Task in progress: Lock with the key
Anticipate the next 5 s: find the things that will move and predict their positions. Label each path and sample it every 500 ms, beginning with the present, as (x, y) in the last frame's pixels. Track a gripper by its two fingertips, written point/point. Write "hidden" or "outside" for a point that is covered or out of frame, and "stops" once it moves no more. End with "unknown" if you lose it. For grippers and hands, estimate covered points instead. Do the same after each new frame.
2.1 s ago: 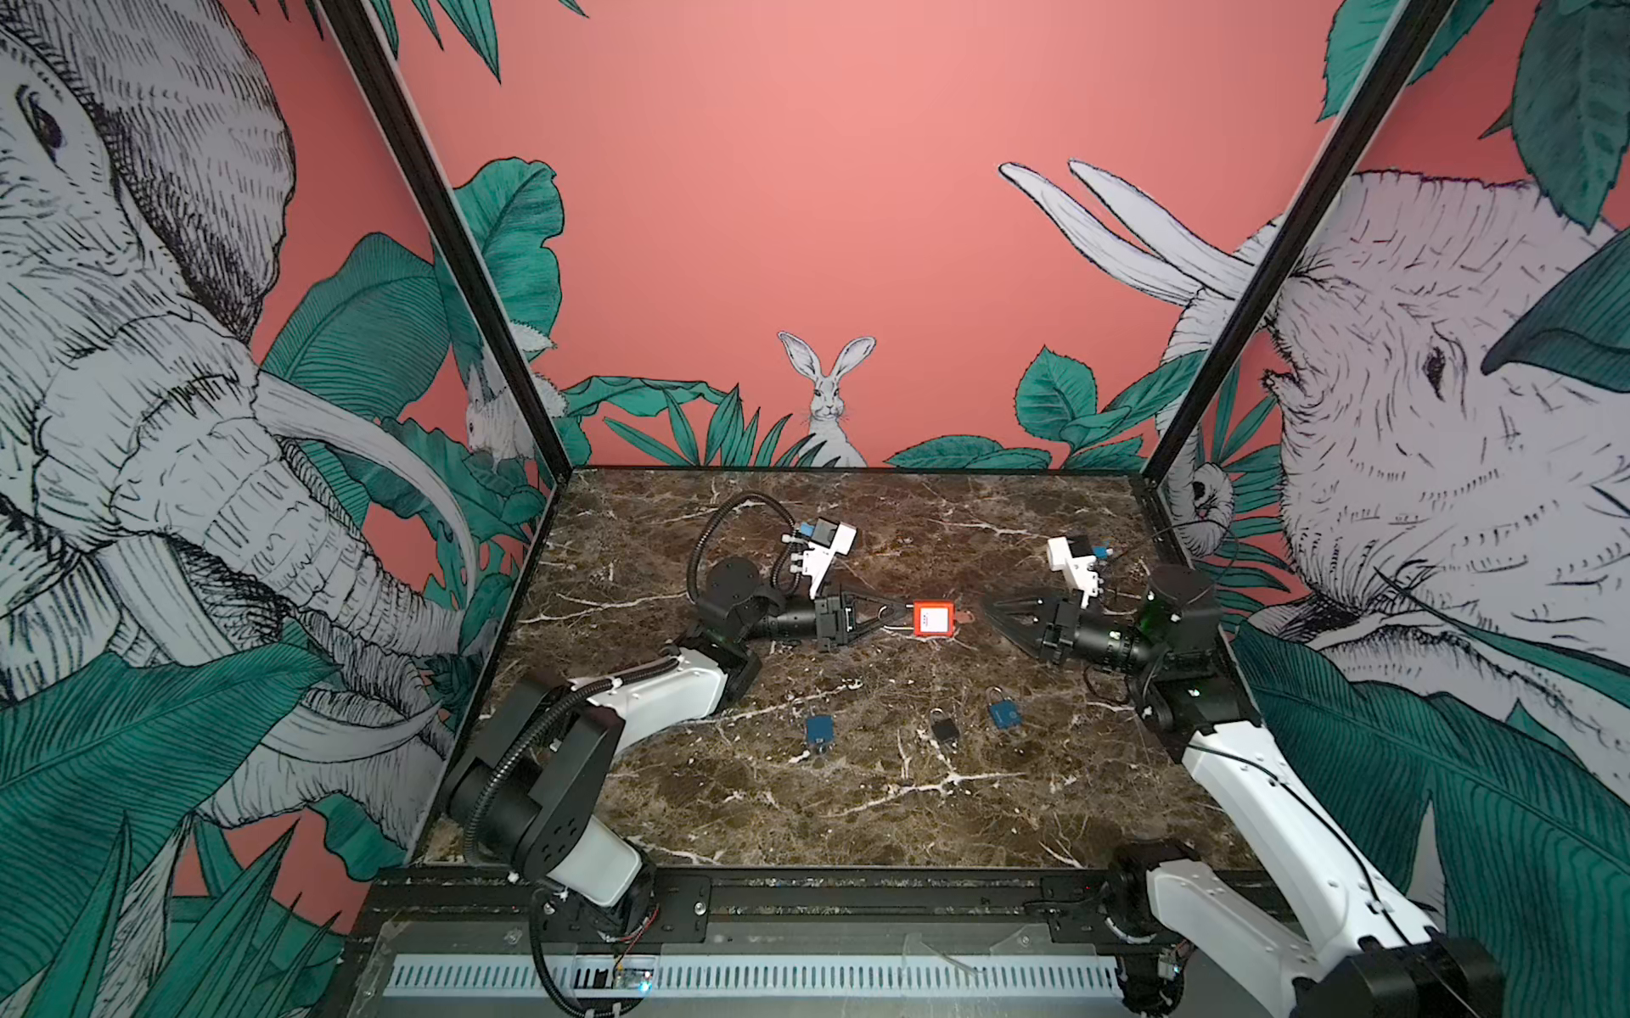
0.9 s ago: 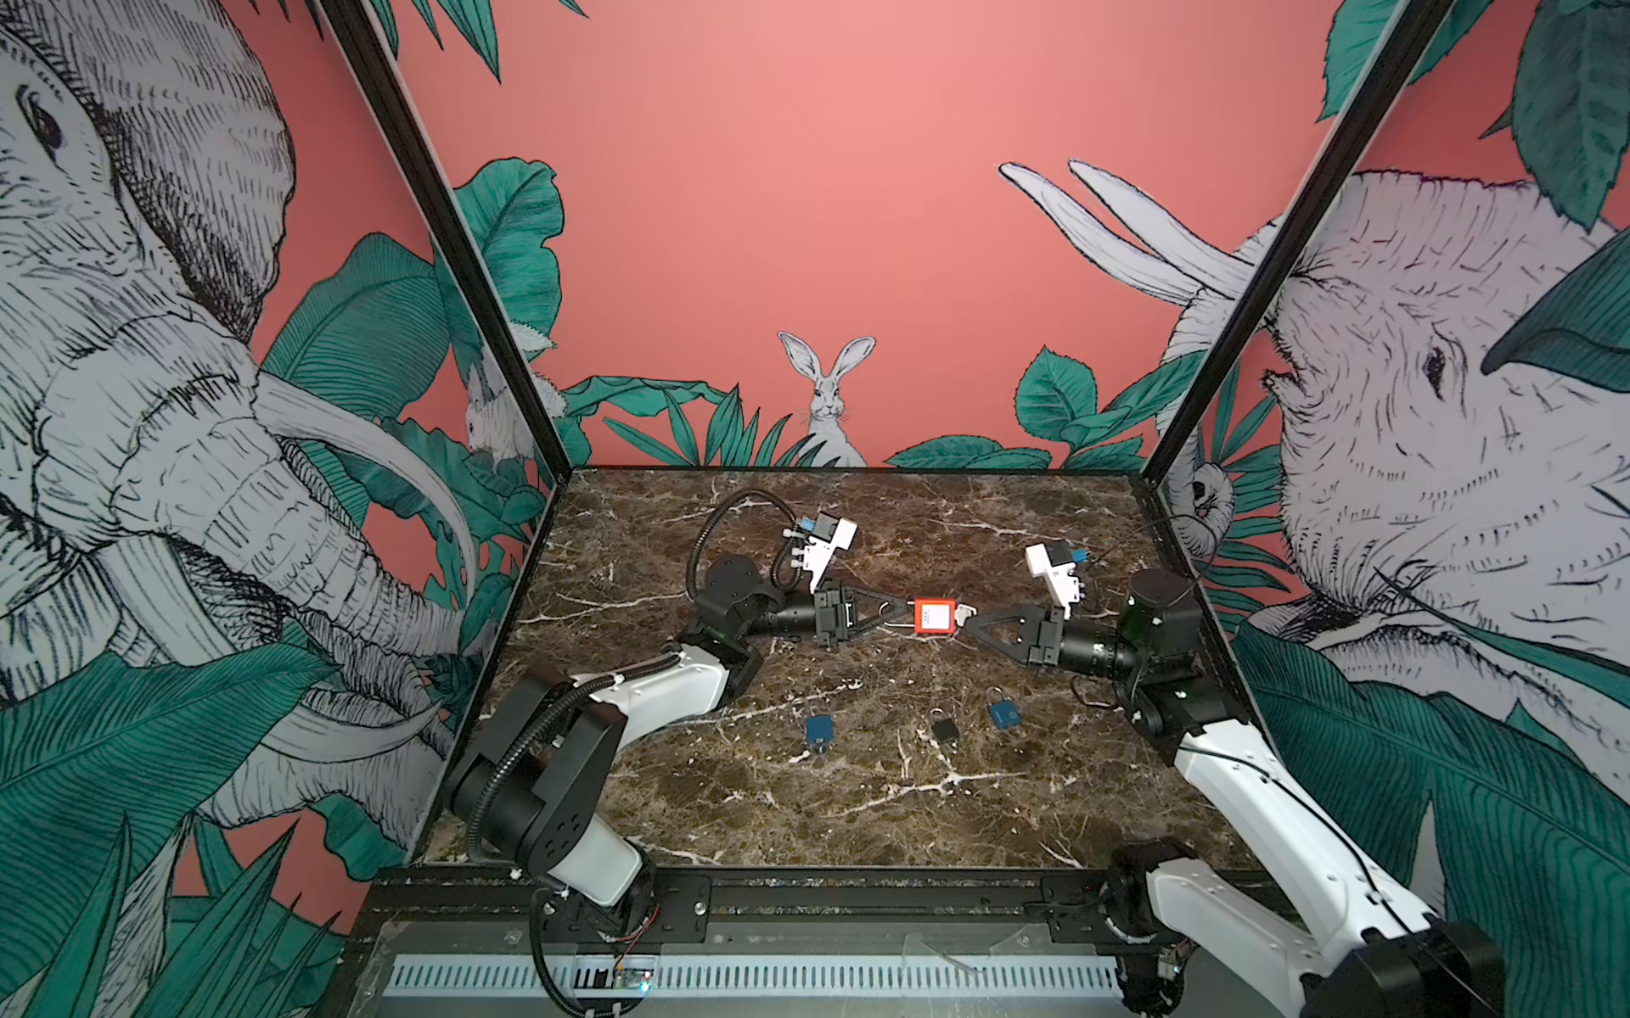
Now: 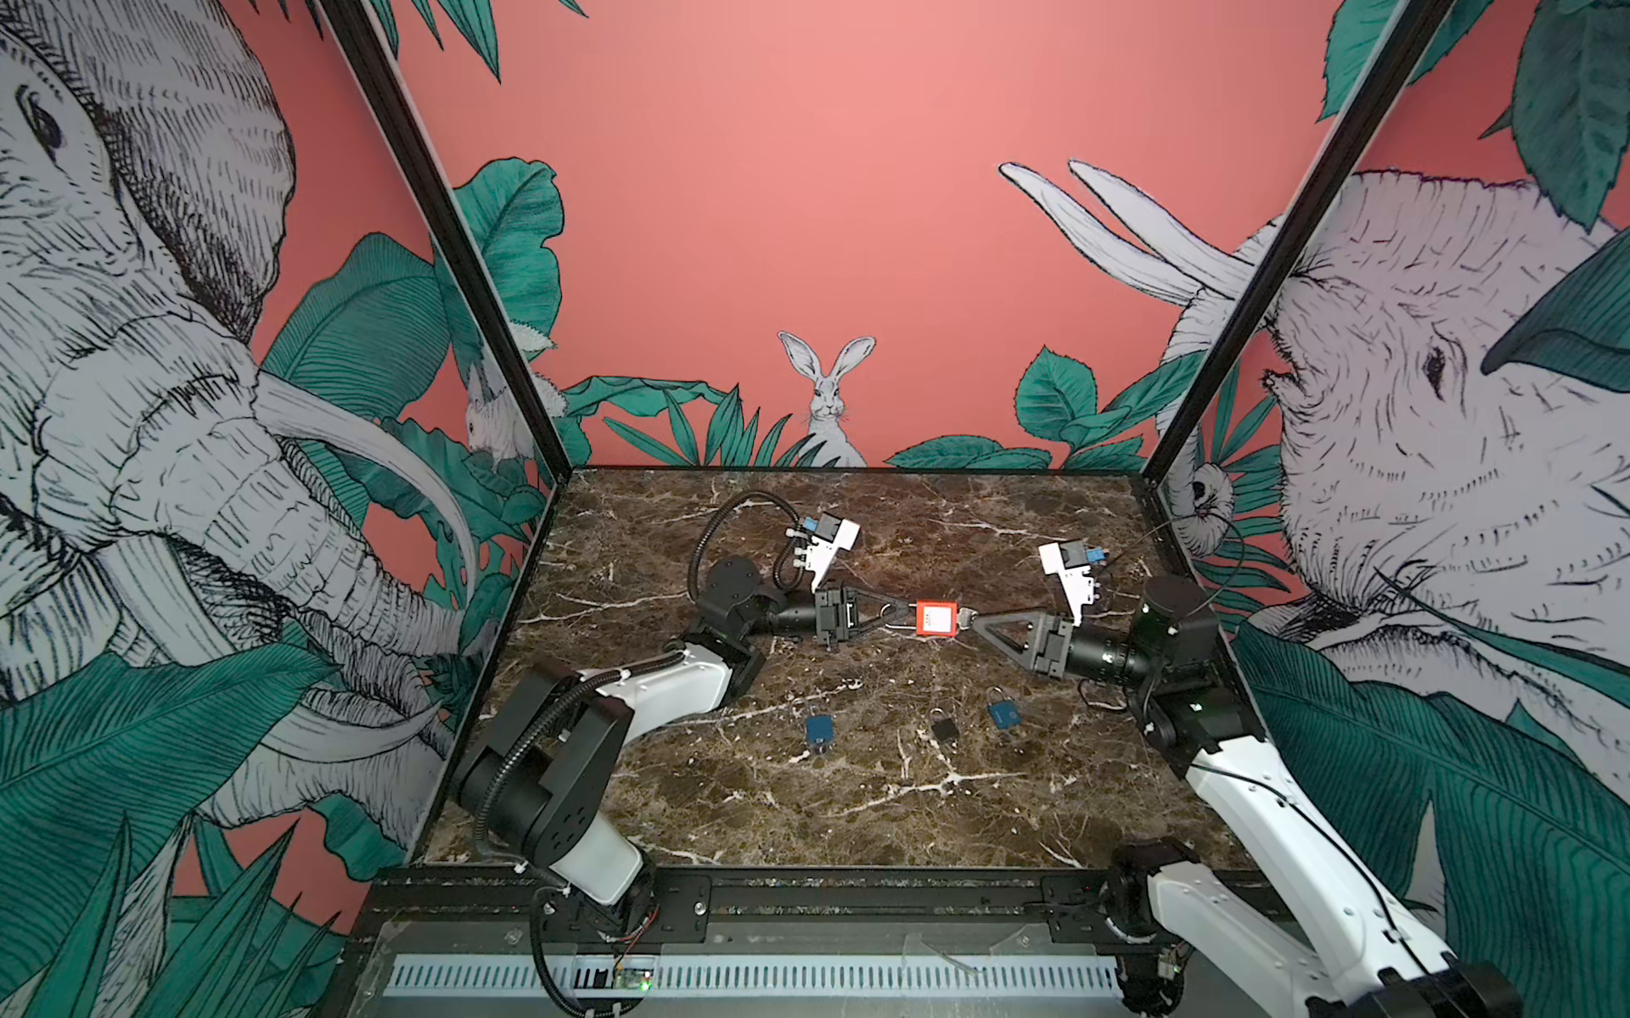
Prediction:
red padlock: (932, 618) (932, 618) (932, 616) (937, 616) (933, 616) (930, 627) (900, 706) (889, 729) stops
silver key: (960, 618) (960, 618) (960, 614) (967, 613) (990, 607) (1002, 612) (973, 674) (949, 702) (938, 708) (929, 710) (917, 710)
robot's left gripper: (907, 607)/(907, 608) (907, 608)/(907, 608) (908, 604)/(908, 604) (908, 604)/(908, 604) (909, 605)/(909, 605) (911, 615)/(912, 615) (894, 724)/(895, 724) (888, 713)/(889, 714) (872, 689)/(880, 702) (855, 641)/(880, 679) (833, 579)/(878, 617)
robot's right gripper: (973, 627)/(975, 625) (968, 621)/(969, 620) (967, 623)/(967, 622) (976, 619)/(976, 619) (993, 619)/(993, 619) (1020, 611)/(1020, 611) (971, 690)/(971, 690) (945, 701)/(945, 701) (937, 703)/(937, 703) (926, 707)/(926, 707) (911, 707)/(911, 707)

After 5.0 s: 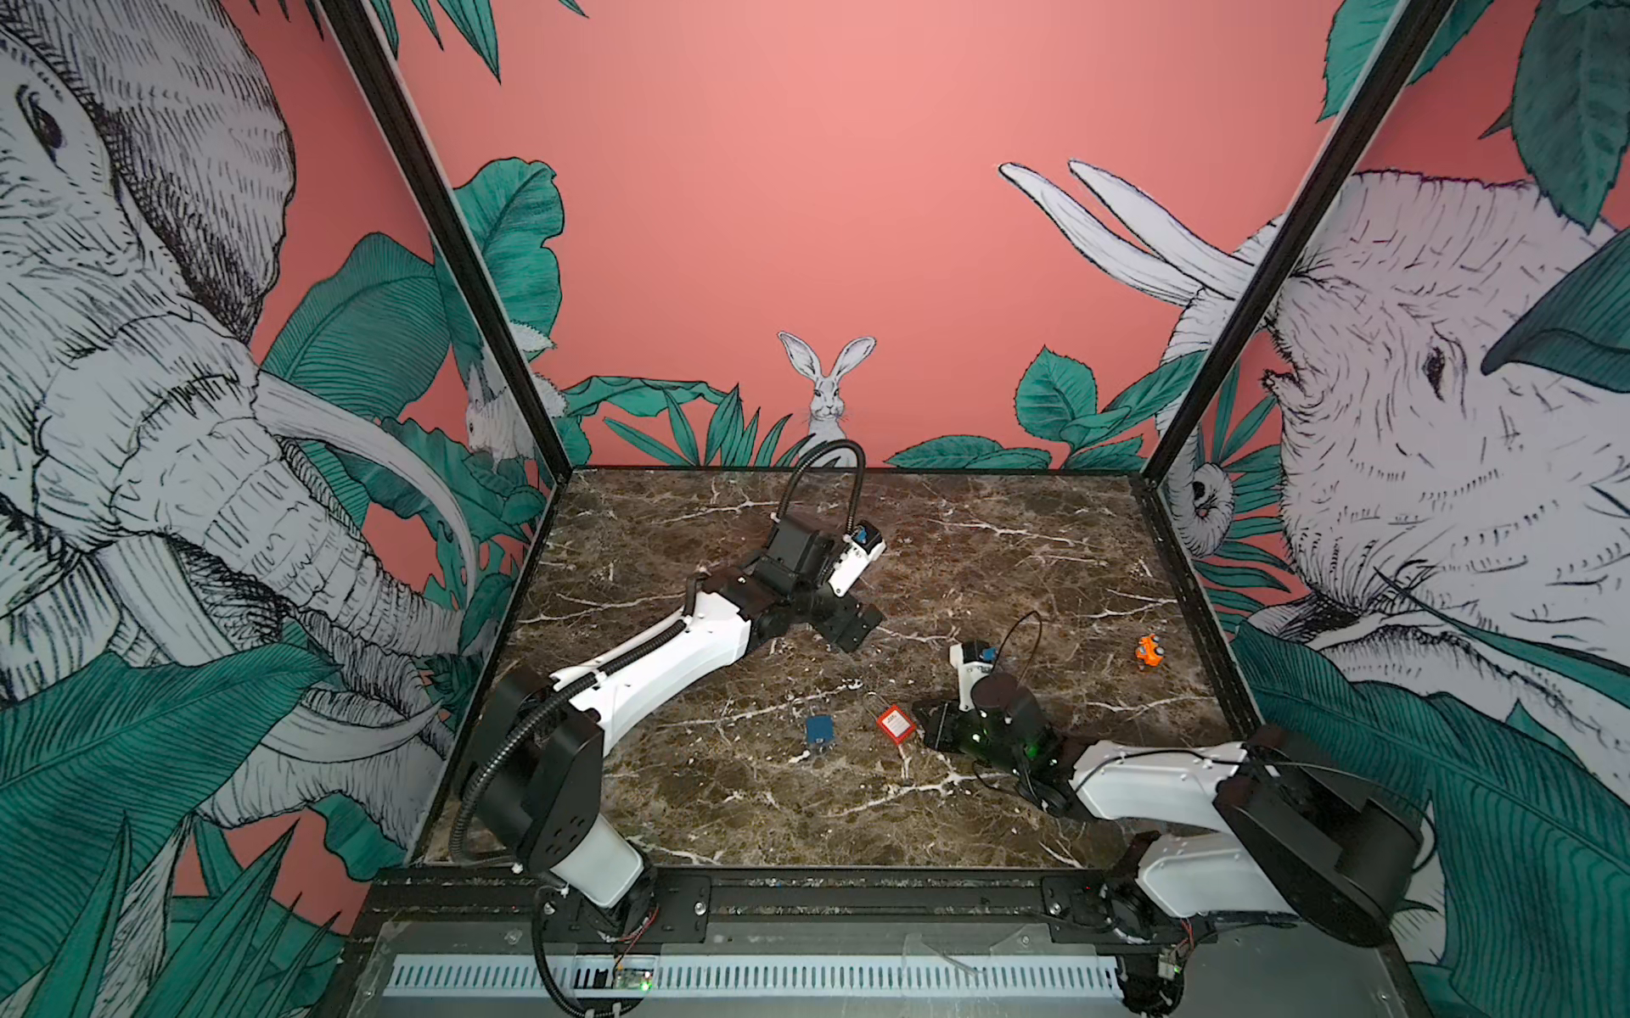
robot's left gripper: (835, 581)/(880, 619) (823, 570)/(872, 604) (827, 578)/(875, 611) (807, 583)/(860, 609) (773, 571)/(833, 591) (741, 600)/(803, 609) (712, 634)/(774, 635) (693, 638)/(756, 635) stops
robot's right gripper: (913, 708)/(913, 708) (903, 714)/(903, 714) (902, 712)/(913, 714) (892, 686)/(931, 687) (903, 673)/(947, 674) (828, 688)/(875, 670) (815, 728)/(857, 709) (803, 725)/(835, 711) (804, 731)/(833, 719) stops

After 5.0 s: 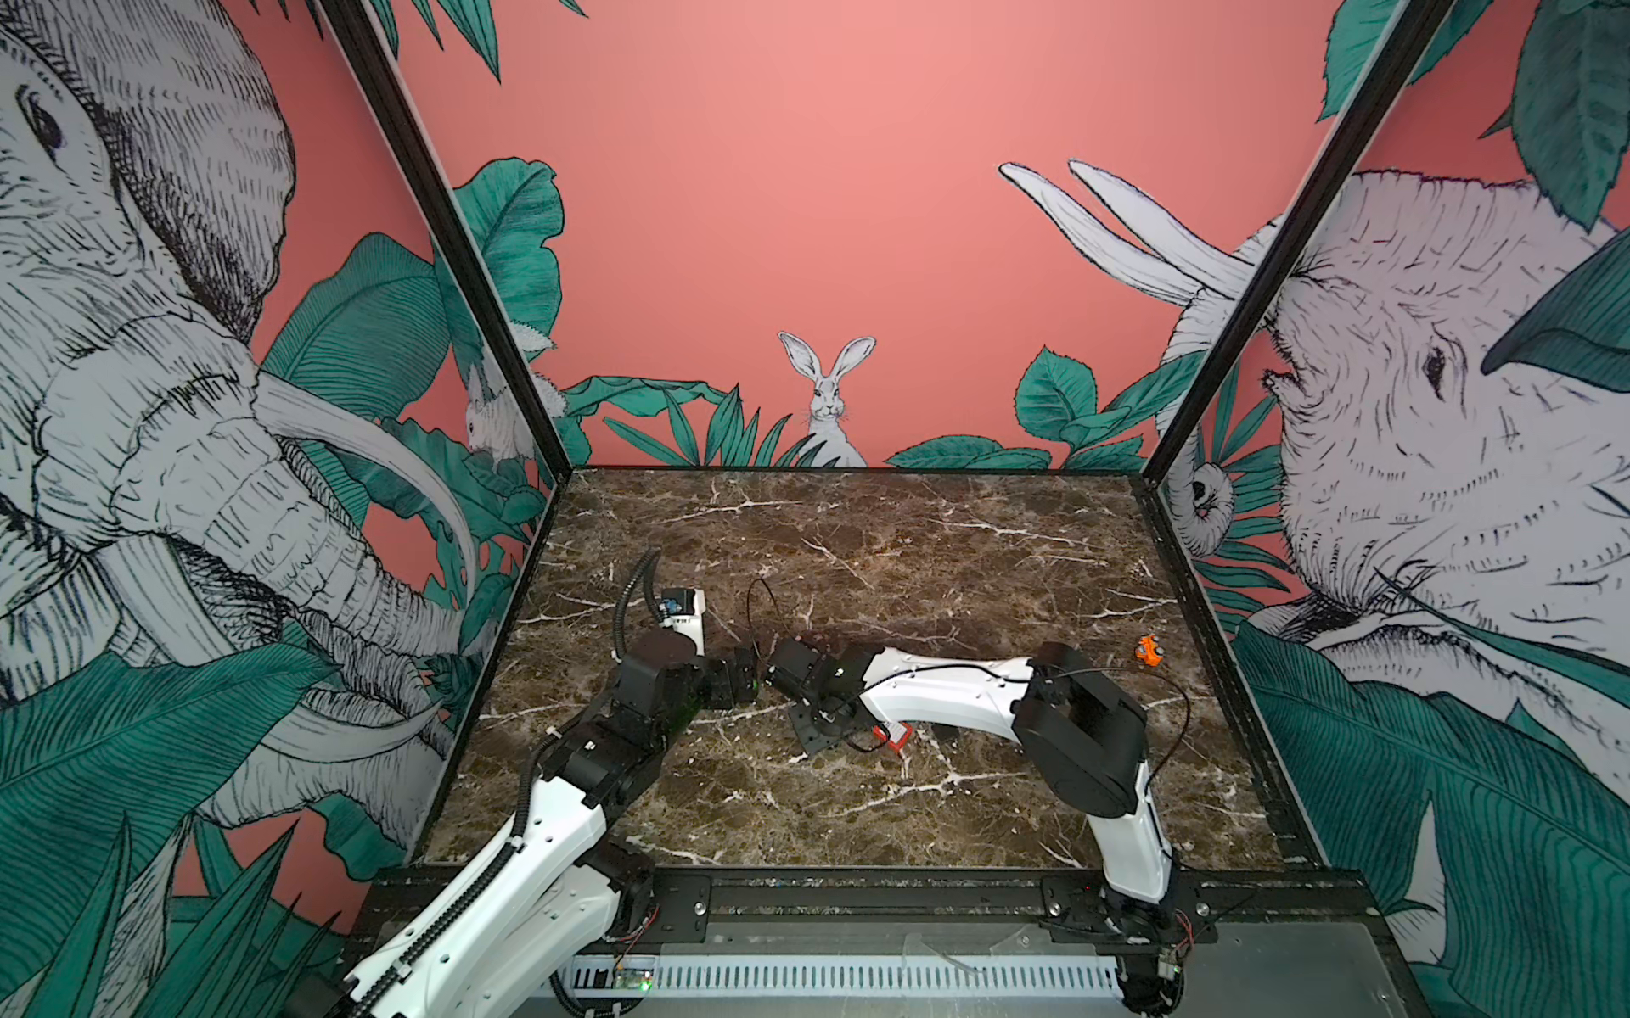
blue padlock: hidden hidden hidden (876, 692) (879, 690) (891, 683) (891, 680) (894, 648) (896, 613) (900, 592) (903, 587)
robot's left gripper: (692, 647)/(754, 645) (697, 654)/(758, 651) (763, 641)/(815, 651) (840, 651)/(865, 660) (865, 664)/(883, 672) (876, 668)/(887, 673) (885, 676)/(890, 678) (893, 666)/(894, 666) (887, 610)/(888, 609) (894, 585)/(894, 584) (896, 585)/(896, 585)
robot's right gripper: (811, 733)/(829, 725) (816, 733)/(833, 724) (828, 705)/(844, 694) (879, 698)/(895, 684) (888, 696)/(904, 682) (895, 686)/(911, 672) (895, 685)/(912, 671) (900, 676)/(917, 662) (938, 648)/(966, 625) (918, 635)/(937, 608) (912, 619)/(927, 598)

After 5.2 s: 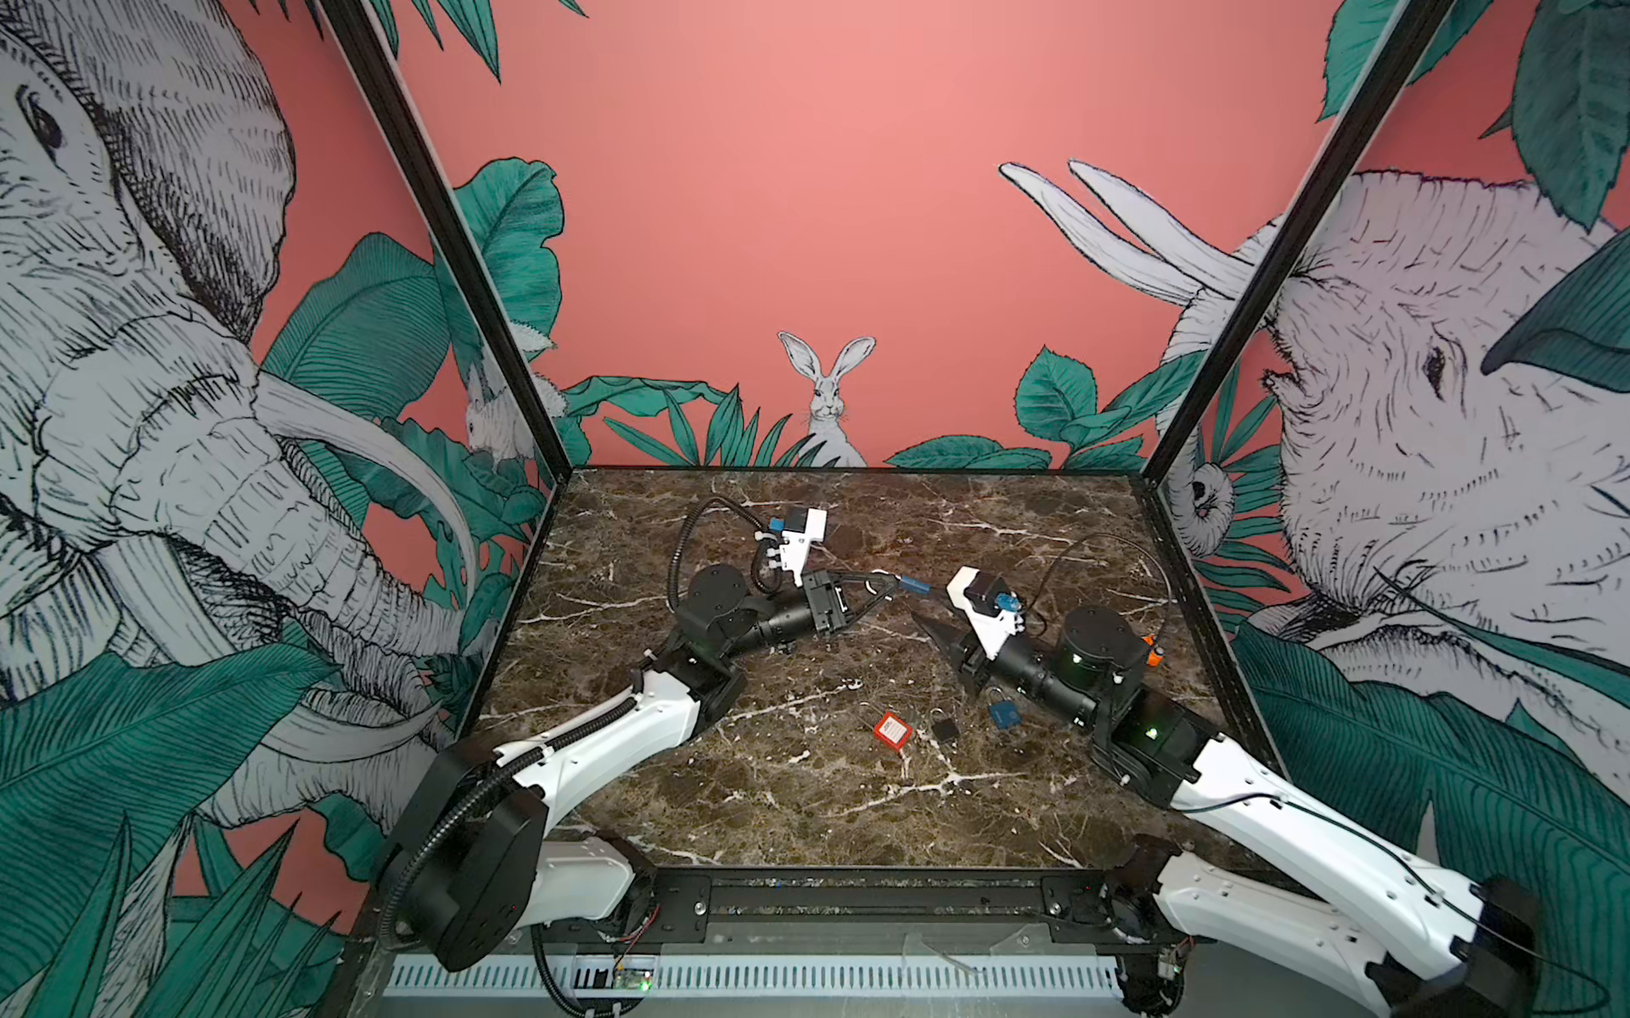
blue padlock: (904, 585) (902, 580) (905, 597) (907, 606) (906, 605) (910, 610) (929, 630) (936, 641) stops
robot's left gripper: (896, 584)/(896, 584) (894, 581)/(894, 581) (897, 596)/(898, 595) (897, 600)/(897, 600) (898, 602)/(898, 602) (895, 600)/(896, 600) (865, 597)/(884, 599) (859, 603)/(880, 612) (859, 611)/(880, 619) (879, 622)/(888, 628) (892, 634)/(898, 640)
robot's right gripper: (912, 613)/(926, 595) (910, 605)/(924, 587) (918, 604)/(934, 584) (911, 610)/(923, 593) (905, 617)/(914, 604) (905, 617)/(909, 611) (927, 639)/(931, 634) (949, 655)/(952, 651) (943, 645)/(946, 643) (934, 650)/(936, 649) (931, 652)/(932, 650)

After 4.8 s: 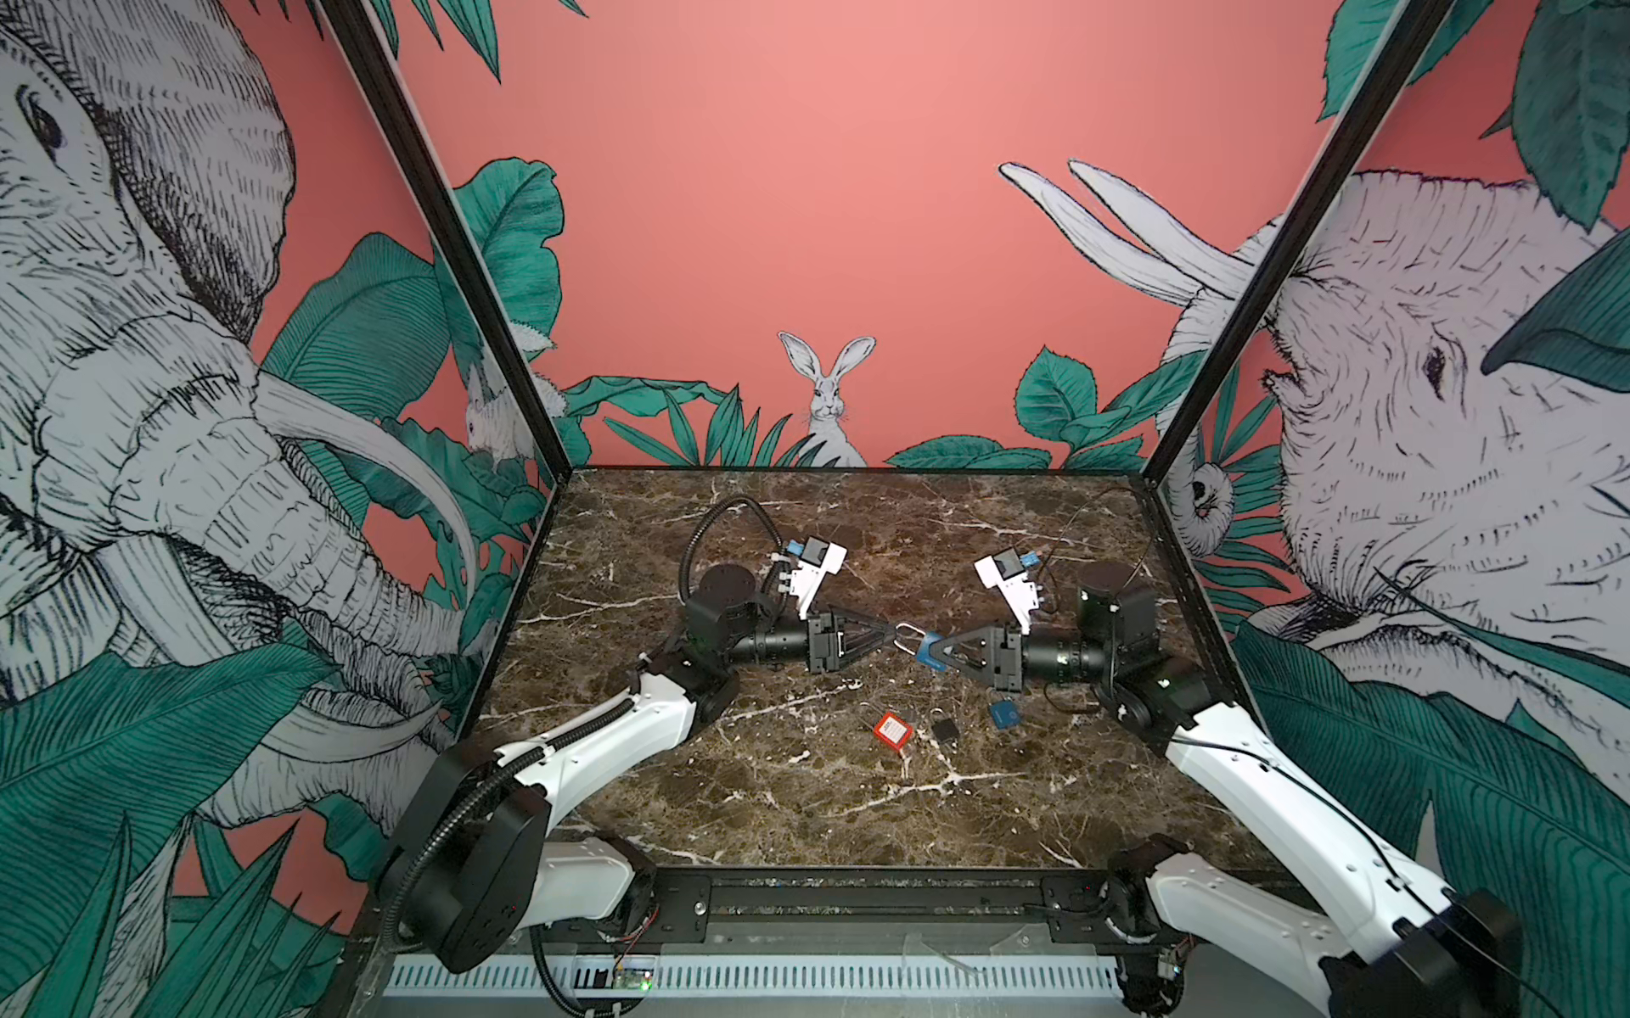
robot's left gripper: (888, 628)/(894, 634) (896, 637)/(899, 641) (898, 638)/(900, 640) (901, 638)/(902, 639) (916, 635)/(916, 636) (914, 633)/(915, 634) (919, 643)/(920, 644) (899, 629)/(900, 630) (900, 621)/(900, 622) stops
robot's right gripper: (931, 652)/(932, 651) (930, 652)/(932, 651) (929, 654)/(930, 653) (929, 654)/(930, 653) (927, 646)/(927, 645) (925, 646)/(925, 644) (923, 656)/(923, 654) (923, 628)/(924, 625) (921, 617)/(922, 613) (925, 625)/(925, 621) (927, 630)/(926, 627)

